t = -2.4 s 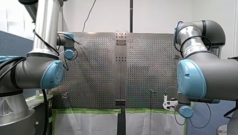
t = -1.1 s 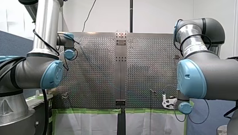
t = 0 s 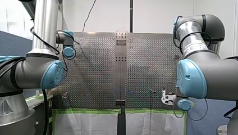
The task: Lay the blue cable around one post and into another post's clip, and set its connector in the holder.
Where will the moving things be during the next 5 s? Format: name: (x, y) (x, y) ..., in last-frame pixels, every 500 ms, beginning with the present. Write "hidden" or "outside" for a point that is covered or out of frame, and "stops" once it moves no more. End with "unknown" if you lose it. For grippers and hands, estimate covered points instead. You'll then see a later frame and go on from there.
robot's left gripper: (67, 52) (65, 53) (68, 41) (65, 27) (67, 31) (67, 33) (67, 36) (68, 32) (68, 34) stops

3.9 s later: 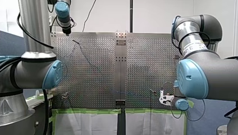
robot's left gripper: (68, 33) (69, 34) (70, 33) (70, 33) (70, 33) (70, 33) (76, 35) (83, 40) (91, 52) (95, 66) (100, 69)

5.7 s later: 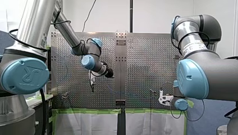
robot's left gripper: (113, 75) (125, 77) (133, 81) (131, 80) (130, 87) (127, 94) (128, 94) (130, 98) (131, 93) (130, 93) (128, 92)

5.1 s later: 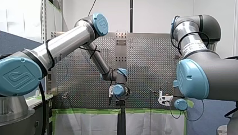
robot's left gripper: (128, 92) (127, 91) (127, 91) (130, 92) (131, 92) (131, 92) (134, 91) (140, 95) (145, 96) stops
robot's right gripper: (168, 98) (168, 98) (169, 98) (170, 98) (170, 98) (170, 98) (170, 98) (173, 98) (176, 98) (178, 97) (178, 96)

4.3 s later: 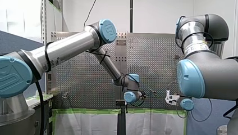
robot's left gripper: (144, 95) (144, 95) (146, 98) (150, 97) (151, 94) (150, 94) (149, 97) (146, 94) (146, 94) (146, 94) (146, 97)
robot's right gripper: (177, 97) (178, 97) (178, 97) (180, 96) (181, 95) (178, 95) stops

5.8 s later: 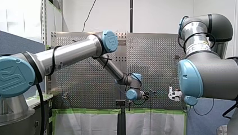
robot's left gripper: (149, 96) (150, 93) (150, 90) (148, 94) (148, 94) (148, 94) (148, 94) (146, 92) (139, 83) (130, 74) (126, 66)

